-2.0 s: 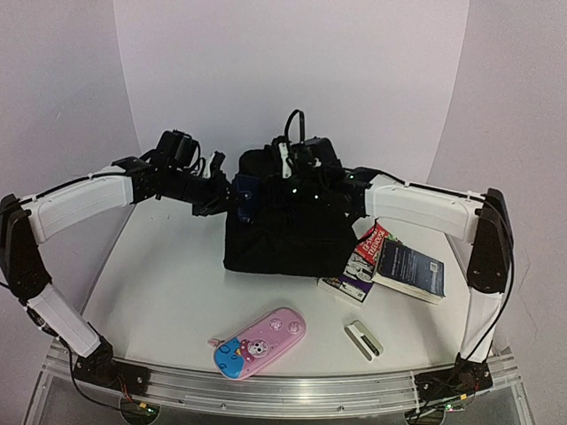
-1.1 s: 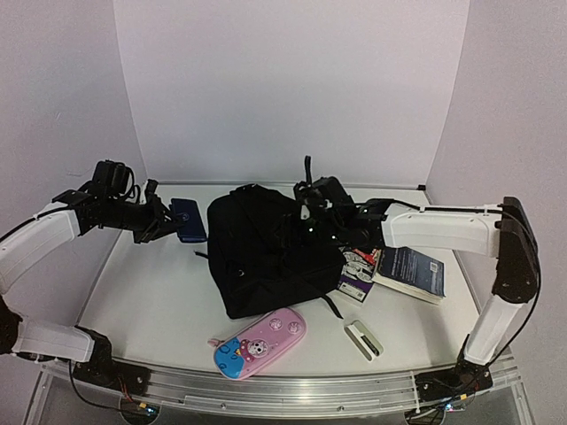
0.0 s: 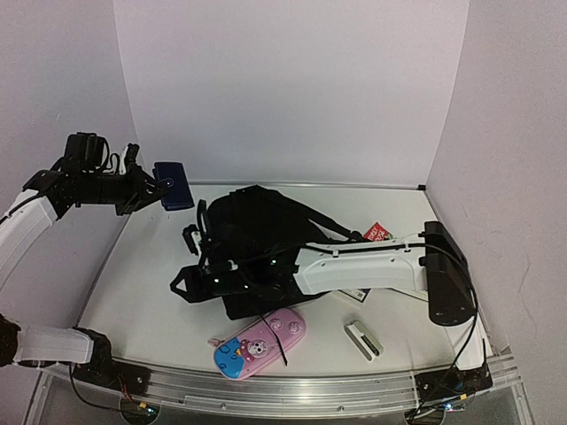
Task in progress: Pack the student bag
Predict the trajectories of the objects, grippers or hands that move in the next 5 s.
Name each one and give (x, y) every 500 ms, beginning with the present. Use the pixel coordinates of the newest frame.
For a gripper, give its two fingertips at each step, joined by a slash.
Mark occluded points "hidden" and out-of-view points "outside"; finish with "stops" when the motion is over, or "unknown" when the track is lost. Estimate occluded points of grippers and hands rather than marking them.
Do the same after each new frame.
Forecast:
navy blue wallet: (174, 186) (174, 189) (175, 195) (174, 193) (174, 198) (175, 203) (175, 205) (175, 208) (208, 235) (229, 245) (231, 260)
robot's left gripper: (165, 192)/(167, 190) (166, 195)/(167, 193) (167, 201)/(169, 199) (166, 200)/(168, 198) (165, 203)/(167, 202) (166, 210)/(168, 208) (166, 211)/(167, 209) (166, 214)/(167, 212) (197, 240)/(198, 238) (220, 248)/(222, 246) (221, 265)/(223, 263)
robot's right gripper: (172, 299)/(183, 296) (243, 254)/(267, 255) (233, 284)/(248, 284) (180, 282)/(188, 281) (174, 315)/(200, 300) (226, 261)/(251, 253) (228, 280)/(252, 269) (243, 281)/(248, 279) (247, 263)/(247, 263) (245, 260)/(245, 260) (246, 257)/(246, 257)

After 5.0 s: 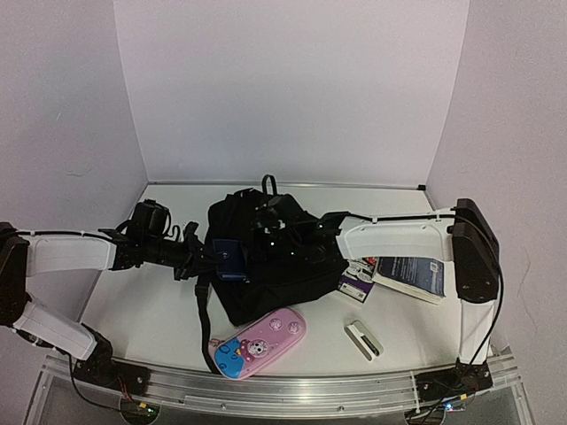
robot's left gripper: (221, 265)/(222, 263) (229, 270)/(230, 268) (236, 255)/(238, 253) (251, 258)/(256, 252) (220, 239)/(233, 233) (237, 275)/(243, 278) (241, 285)/(245, 287) (242, 280)/(242, 280) (239, 276)/(243, 278) (236, 285)/(241, 288) (235, 295)/(242, 299)
robot's right gripper: (246, 257)/(246, 257) (246, 257)/(246, 257) (246, 254)/(246, 254) (244, 256)/(244, 256) (246, 253)/(246, 253) (247, 253)/(247, 253) (247, 254)/(247, 254) (245, 255)/(263, 253) (244, 308)/(265, 288) (253, 320)/(272, 295) (264, 312)/(269, 305)

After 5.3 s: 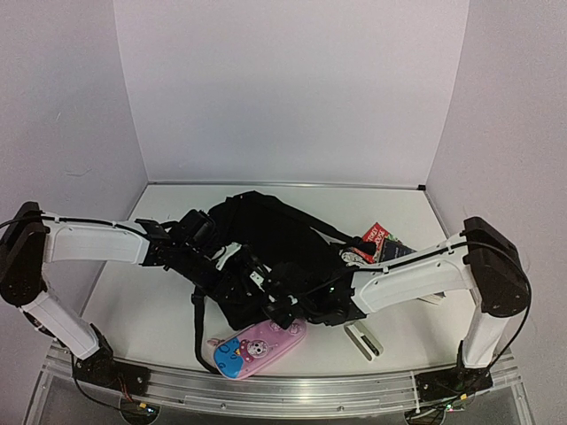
black backpack: (269, 258) (269, 257) (269, 257) (268, 259) (268, 261) (267, 261) (253, 249) (227, 229) (221, 242) (225, 241) (229, 241)
robot's left gripper: (238, 297)/(245, 302) (237, 289)/(237, 289) (227, 254)/(227, 254) (220, 235)/(223, 236) (194, 209)/(210, 196) (211, 224)/(220, 213) (216, 220)/(216, 220) (183, 108)/(183, 108) (251, 211)/(259, 210) (175, 229)/(192, 216) (173, 276)/(187, 259)
robot's right gripper: (265, 311)/(269, 305) (268, 309)/(268, 309) (268, 307)/(268, 307) (268, 309)/(270, 307) (272, 274)/(303, 261) (292, 259)/(322, 251) (296, 248)/(327, 242) (301, 240)/(334, 235) (301, 237)/(334, 234) (262, 246)/(291, 240) (260, 249)/(281, 249)

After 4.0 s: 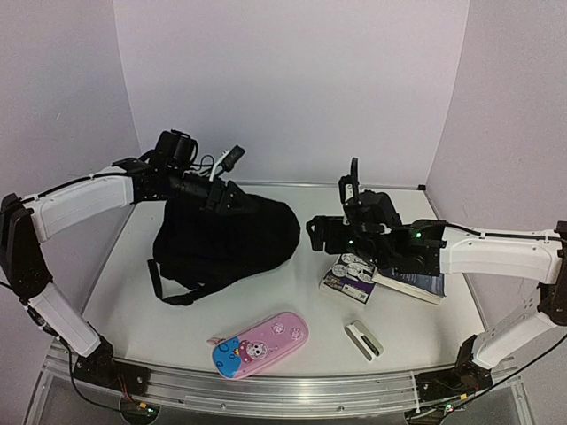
black backpack: (221, 242) (225, 241) (229, 241) (233, 240) (226, 241) (216, 242) (239, 240) (261, 239) (266, 238) stops
robot's left gripper: (249, 207)/(257, 206) (178, 223)/(195, 211) (172, 276)/(186, 259) (184, 265)/(192, 252) (189, 261)/(189, 260) (166, 259)/(166, 259) (153, 271)/(166, 254) (203, 247)/(226, 248) (198, 235)/(223, 239) (225, 231)/(247, 241) (296, 250)/(310, 267)
robot's right gripper: (301, 237)/(334, 234) (266, 244)/(295, 237) (259, 250)/(280, 249) (257, 266)/(273, 268) (262, 275)/(262, 275) (291, 249)/(291, 249) (297, 258)/(297, 258) (292, 256)/(292, 256) (307, 246)/(307, 246) (309, 247)/(309, 247) (319, 241)/(319, 241)

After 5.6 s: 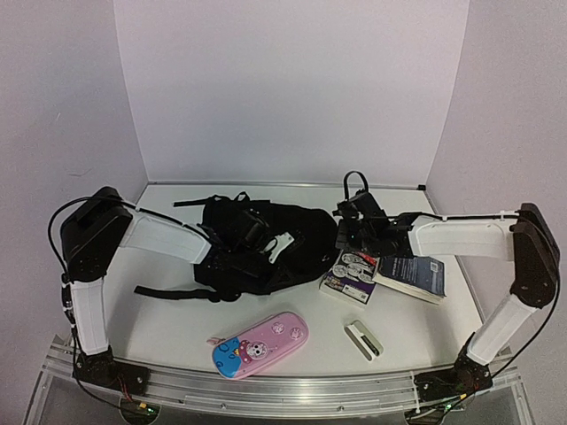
black backpack: (264, 247) (257, 250) (256, 251) (255, 251) (252, 253) (249, 255) (245, 256) (240, 260) (234, 264) stops
robot's left gripper: (293, 280)/(293, 280) (270, 287)/(270, 287) (270, 288)/(270, 288) (271, 287)/(271, 287) (260, 287)/(260, 287) (245, 278)/(261, 287) (290, 250)/(313, 260) (302, 267)/(302, 267) (275, 272)/(275, 272) (257, 275)/(273, 285) (282, 254)/(303, 264)
robot's right gripper: (339, 241)/(339, 241) (331, 240)/(332, 240) (315, 264)/(335, 271) (312, 259)/(313, 260) (311, 240)/(311, 240) (307, 239)/(307, 239) (305, 240)/(305, 240) (310, 240)/(310, 240) (306, 227)/(306, 227) (300, 236)/(300, 236) (298, 237)/(298, 237)

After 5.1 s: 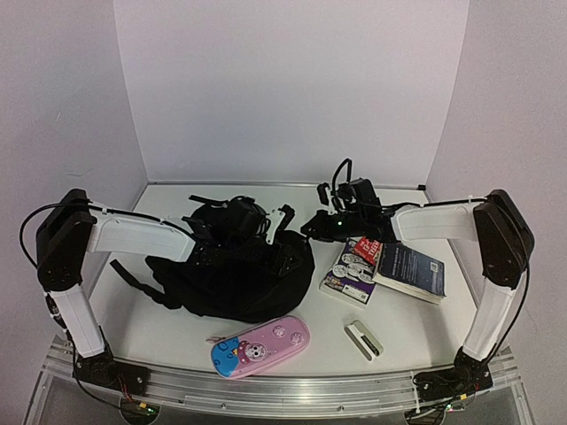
robot's left gripper: (284, 255)/(301, 263) (296, 267)/(296, 267) (288, 264)/(295, 268) (288, 258)/(304, 264) (294, 277)/(294, 277) (295, 284)/(295, 284) (292, 258)/(306, 263) (271, 254)/(295, 258) (272, 270)/(296, 274) (289, 280)/(293, 281) (239, 244)/(239, 244)
robot's right gripper: (298, 237)/(298, 237) (298, 229)/(298, 229) (282, 222)/(282, 222) (279, 221)/(279, 221) (277, 222)/(277, 222) (269, 226)/(269, 226) (290, 204)/(312, 211) (302, 249)/(321, 258) (305, 264)/(307, 265) (307, 265)/(307, 265) (313, 265)/(313, 265)

